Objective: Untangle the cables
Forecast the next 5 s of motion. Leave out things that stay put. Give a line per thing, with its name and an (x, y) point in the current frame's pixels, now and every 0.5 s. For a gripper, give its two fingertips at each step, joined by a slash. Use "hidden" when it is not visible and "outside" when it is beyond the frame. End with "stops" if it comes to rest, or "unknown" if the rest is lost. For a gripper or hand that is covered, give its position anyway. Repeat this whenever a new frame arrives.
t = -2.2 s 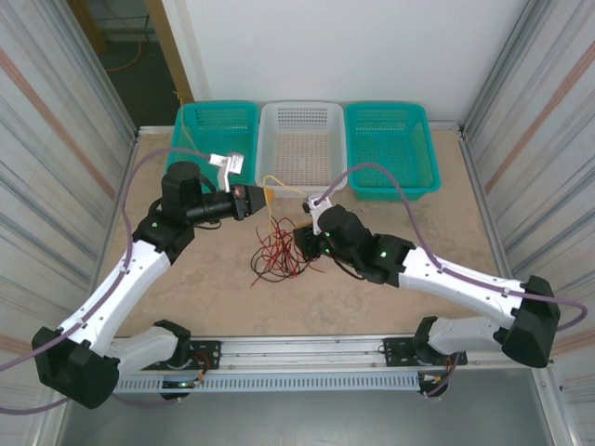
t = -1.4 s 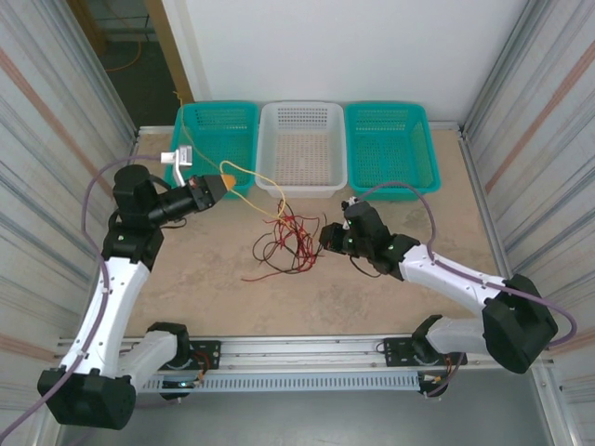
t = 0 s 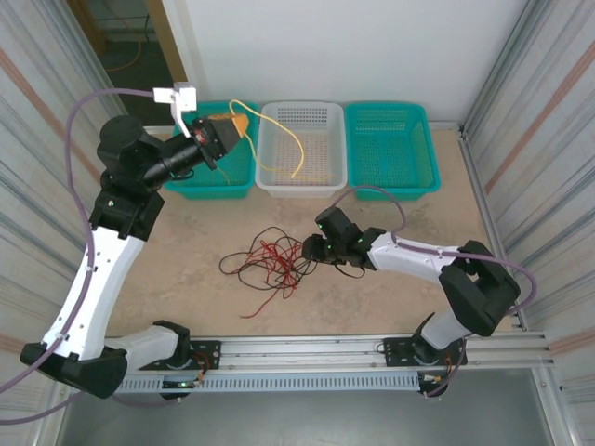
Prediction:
yellow cable: (269, 142) (241, 134) (214, 125) (218, 148) (224, 171) (224, 171) (224, 171) (224, 171) (224, 171) (224, 171) hidden
red cable: (276, 257) (276, 257) (276, 257) (276, 257) (276, 257) (276, 257) (276, 257) (284, 247) (294, 232) (292, 213) (288, 164)
red cable: (283, 268) (283, 268) (283, 268) (283, 268) (283, 268) (283, 268) (283, 268) (290, 264) (301, 260) stops
red cable: (271, 277) (271, 277) (271, 277) (271, 277) (271, 277) (271, 277) (271, 277) (282, 273) (296, 268) stops
black cable: (283, 265) (283, 265) (283, 265) (283, 265) (283, 265) (283, 265) (283, 265) (289, 265) (298, 267) stops
black cable: (277, 249) (277, 249) (277, 249) (277, 249) (277, 249) (277, 249) (277, 249) (286, 248) (299, 247) stops
robot's left gripper: (245, 119)/(245, 119) (168, 83)/(169, 82) (185, 108)/(185, 108) (190, 129)/(199, 115) (187, 136)/(199, 122) (226, 186)/(243, 182) (264, 258)/(280, 261) (290, 246)/(291, 247) (298, 224)/(299, 224) (285, 204)/(286, 205) (276, 155)/(277, 155)
robot's right gripper: (305, 250)/(316, 252) (311, 236)/(326, 237) (315, 238)/(330, 239) (315, 237)/(331, 238) (313, 236)/(331, 236) (294, 251)/(315, 248) (305, 244)/(324, 246) (312, 231)/(331, 235) (298, 231)/(319, 231) (302, 234)/(323, 234) (312, 205)/(335, 202)

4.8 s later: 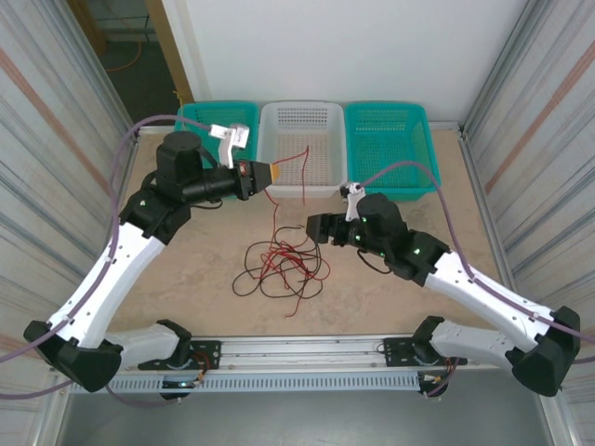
red cable: (286, 184) (292, 134) (298, 128) (305, 151) stops
long red cable: (284, 262) (284, 262) (284, 262) (284, 262) (284, 262) (284, 262) (283, 262) (284, 254) (292, 238) (304, 218) (322, 196)
black cable: (301, 270) (301, 270) (301, 270) (301, 270) (301, 270) (301, 270) (302, 270) (305, 269) (306, 271) (308, 275) (317, 277)
robot's left gripper: (278, 171)/(279, 171) (283, 102)/(284, 102) (284, 99)/(298, 95) (264, 131)/(278, 127) (236, 231)/(249, 229) (237, 251)/(249, 247) (245, 252)/(257, 247) (263, 253)/(275, 248) (269, 253)/(280, 249) stops
robot's right gripper: (308, 220)/(329, 218) (337, 198)/(361, 198) (340, 206)/(364, 207) (329, 216)/(352, 217) (299, 243)/(318, 241) (275, 243)/(287, 241) (283, 244)/(284, 244) (280, 221)/(281, 221) (282, 199)/(283, 199) (311, 167)/(312, 167) (327, 137)/(328, 137)

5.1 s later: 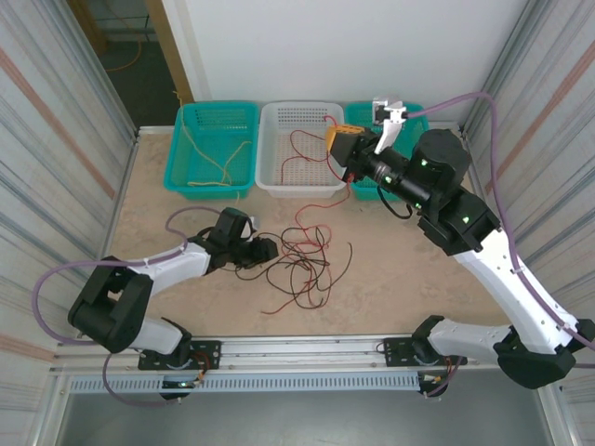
long red cable: (324, 193) (315, 178) (316, 174) (315, 175) (315, 182) (321, 156) (321, 137) (319, 121) (311, 114) (298, 124) (303, 153)
robot's left gripper: (269, 257)/(278, 254) (268, 260)/(278, 256) (259, 210)/(278, 213) (277, 213)/(291, 215) (288, 204)/(289, 204) (280, 181)/(280, 181) (276, 177)/(276, 177) (275, 171)/(276, 171) (279, 140)/(280, 140) (280, 135)/(281, 134) (279, 152)/(290, 142)
robot's right gripper: (330, 131)/(330, 130) (335, 109)/(336, 108) (332, 110)/(332, 109) (334, 111)/(335, 111) (342, 112)/(347, 110) (316, 204)/(332, 208) (309, 226)/(328, 227) (310, 232)/(330, 230) (328, 232)/(348, 233) (343, 230)/(363, 234) (344, 230)/(364, 234)

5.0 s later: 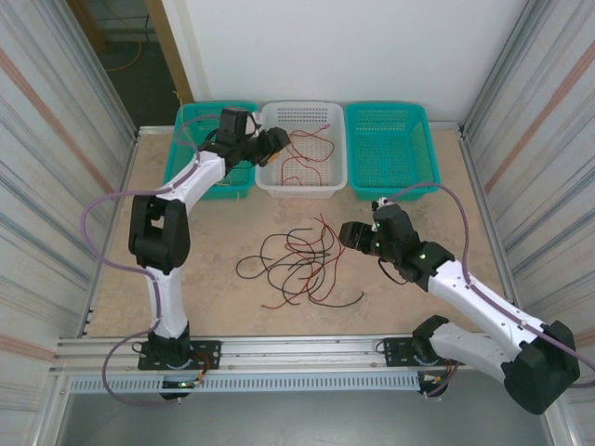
red cable: (325, 260) (325, 260) (325, 260) (325, 260) (324, 257) (319, 242) (316, 224) (318, 202) (313, 171) (303, 135) (297, 115)
robot's left gripper: (279, 152)/(290, 142) (264, 159)/(276, 156) (255, 220)/(268, 219) (279, 235)/(293, 237) (279, 235)/(294, 237) (289, 231)/(304, 236) (299, 220)/(311, 226) (308, 220)/(308, 220) (302, 184)/(303, 185) (291, 150)/(292, 150) (292, 104)/(293, 104)
robot's right gripper: (344, 230)/(364, 234) (335, 241)/(352, 244) (334, 245)/(347, 248) (335, 247)/(347, 250) (339, 247)/(340, 247) (324, 216)/(325, 216) (323, 190)/(324, 190) (323, 180)/(331, 178) (320, 205)/(337, 206) (323, 227)/(338, 230) (331, 229)/(346, 231)

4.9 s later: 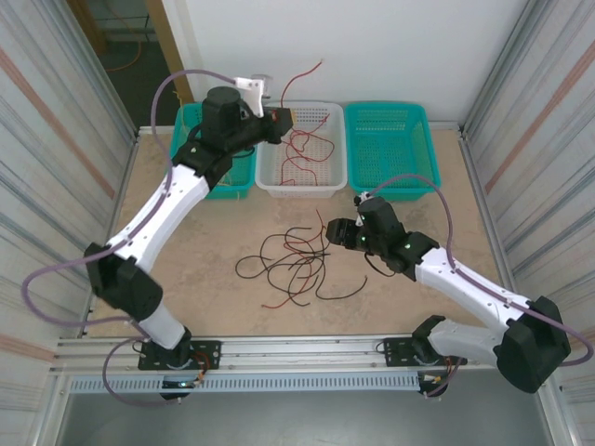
red cable: (297, 106) (299, 150) (306, 154) stops
black cable: (323, 281) (323, 281) (323, 281) (323, 281) (323, 281) (323, 278) (319, 261) (319, 225) (332, 180) (359, 138) (379, 137)
robot's left gripper: (293, 114)/(293, 114) (282, 112)/(296, 106) (266, 141)/(279, 137) (273, 222)/(285, 223) (278, 230)/(288, 228) (282, 234)/(292, 233) (287, 236)/(297, 236) stops
robot's right gripper: (330, 228)/(345, 231) (335, 231)/(350, 234) (334, 237)/(349, 240) (315, 247)/(331, 250) (317, 256)/(328, 258) (318, 264)/(327, 265) (322, 249)/(323, 249) (330, 215)/(331, 215) (345, 170)/(346, 170) (378, 122)/(378, 122) (395, 115)/(403, 120)

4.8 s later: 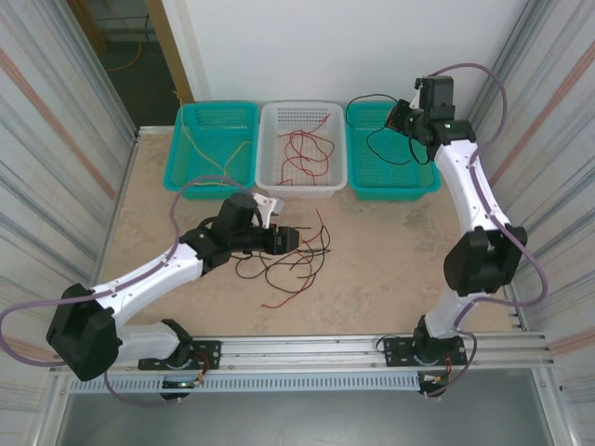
red cable: (298, 261) (298, 261) (298, 261) (298, 261) (298, 261) (299, 261) (302, 261) (305, 251) (308, 239) (308, 233) (307, 232)
black cable: (377, 126) (382, 152) stops
black cable: (309, 245) (309, 245) (309, 245) (309, 245) (309, 245) (311, 240) (308, 218) (313, 196) (320, 175) (324, 162) (325, 157)
robot's left gripper: (290, 237)/(301, 239) (284, 234)/(297, 237) (276, 231)/(292, 234) (274, 229)/(289, 231) (272, 232)/(286, 233) (268, 228)/(283, 229) (286, 224)/(301, 229) (295, 218)/(310, 225) (294, 235)/(303, 239) (293, 229)/(304, 233) (304, 217)/(311, 221)
robot's right gripper: (393, 116)/(394, 116) (382, 125)/(398, 134) (329, 217)/(346, 219) (325, 231)/(344, 234) (325, 234)/(335, 235) (326, 227)/(327, 227) (312, 204)/(313, 204) (314, 181)/(315, 181) (334, 154)/(334, 154) (340, 146)/(340, 146) (337, 140)/(338, 140)

